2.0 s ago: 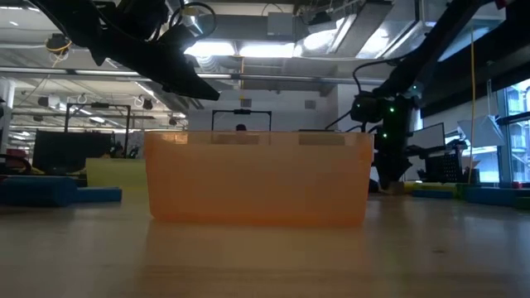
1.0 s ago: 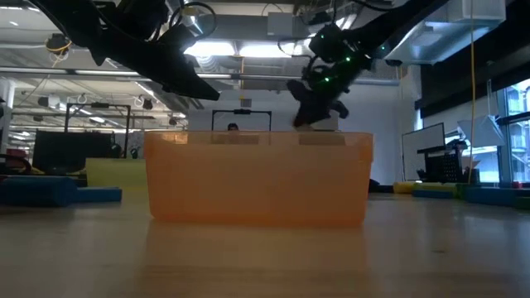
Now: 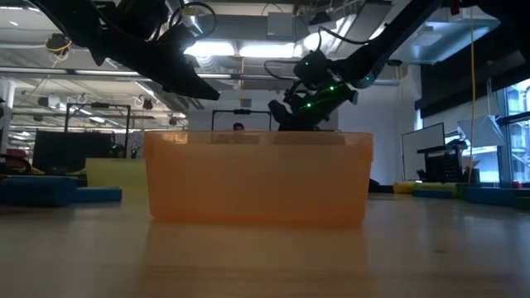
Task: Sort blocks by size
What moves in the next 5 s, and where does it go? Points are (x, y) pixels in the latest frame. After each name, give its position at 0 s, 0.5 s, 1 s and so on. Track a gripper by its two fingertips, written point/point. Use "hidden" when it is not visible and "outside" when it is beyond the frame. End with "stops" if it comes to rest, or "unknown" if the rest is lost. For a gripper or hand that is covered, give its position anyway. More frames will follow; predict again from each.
small green block: (465, 191) (465, 191) (465, 191) (465, 191) (465, 191) (465, 191) (465, 191) (465, 191) (465, 191) (465, 191) (456, 185)
robot's right gripper: (272, 146)/(276, 148) (270, 145)/(278, 149) (296, 104)/(302, 108) (343, 66)/(346, 76) (420, 76)/(421, 85) (418, 105)/(425, 103) (436, 145)/(442, 141) (456, 163)/(462, 158) (472, 185)/(475, 179) (469, 196)/(471, 191) (474, 191)/(475, 189)

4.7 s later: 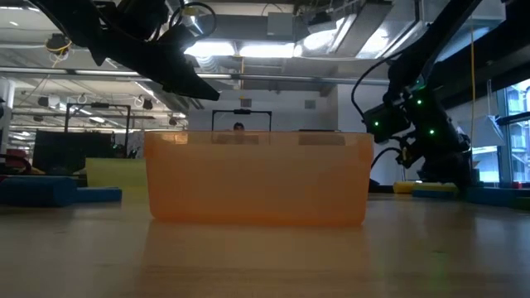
small green block: (465, 191) (449, 181) (385, 143) (297, 126) hidden hidden hidden hidden hidden hidden hidden
robot's right gripper: (472, 194)/(472, 192) (465, 179)/(465, 177) (373, 142)/(375, 141) (287, 121)/(289, 122) (270, 148)/(273, 149) (267, 152)/(273, 154) (285, 118)/(293, 123) (336, 97)/(343, 101) (385, 74)/(387, 81) (512, 34)/(483, 53) outside

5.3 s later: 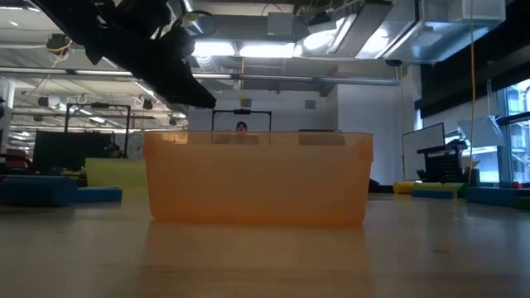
robot's right gripper: outside outside outside outside outside outside (410, 101)/(399, 100) (306, 109)/(306, 107) (278, 105)/(284, 105) (280, 148)/(286, 147) (277, 148)/(287, 148)

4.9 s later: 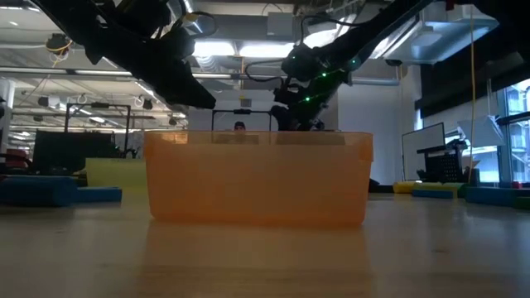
red arch block: hidden hidden hidden hidden hidden hidden hidden hidden (489, 129) (345, 110) (282, 114)
robot's right gripper: (276, 148)/(286, 149) (281, 105)/(290, 109) (342, 56)/(343, 69) (441, 60)/(431, 78) outside outside outside outside (478, 131)/(474, 144) (330, 111)/(332, 118) (267, 105)/(272, 109)

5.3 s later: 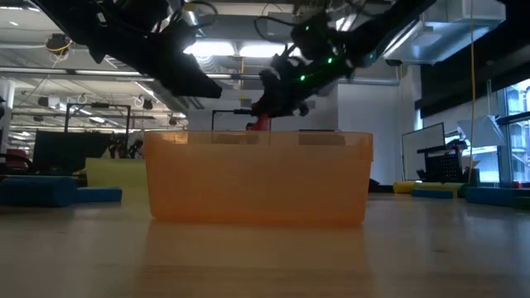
blue rectangular block: (497, 197) (497, 197) (497, 197) (497, 197) (497, 197) (497, 197) (491, 197) (486, 197) (477, 194) (420, 163) (361, 128)
robot's left gripper: (219, 95)/(220, 92) (223, 86)/(223, 85) (222, 87)/(222, 87) (223, 87)/(222, 87) (223, 86)/(223, 86) (225, 80)/(225, 80) stops
robot's right gripper: (251, 115)/(257, 117) (246, 128)/(254, 130) (254, 109)/(266, 114) (357, 80)/(369, 85) (453, 157)/(468, 156) (476, 185)/(491, 182) (474, 193)/(489, 191) (468, 203)/(483, 200) (471, 205)/(476, 204) (408, 165)/(411, 165) (340, 127)/(343, 130)

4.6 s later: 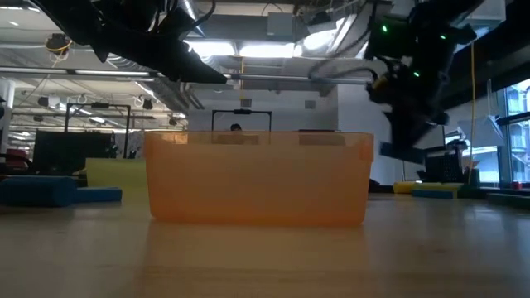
blue rectangular block: (403, 153) (351, 122) (327, 95) hidden hidden hidden hidden hidden hidden hidden hidden
long green block: (523, 204) (523, 204) (523, 204) (523, 204) (523, 204) (523, 204) (523, 204) (523, 204) (523, 204) (522, 202) (480, 174)
robot's right gripper: (389, 155)/(393, 155) (334, 121)/(337, 124) (311, 73)/(312, 81) (300, 106)/(300, 115) (306, 96)/(304, 115) (361, 105)/(364, 119) (481, 158)/(496, 158) outside outside outside (457, 176)/(459, 177)

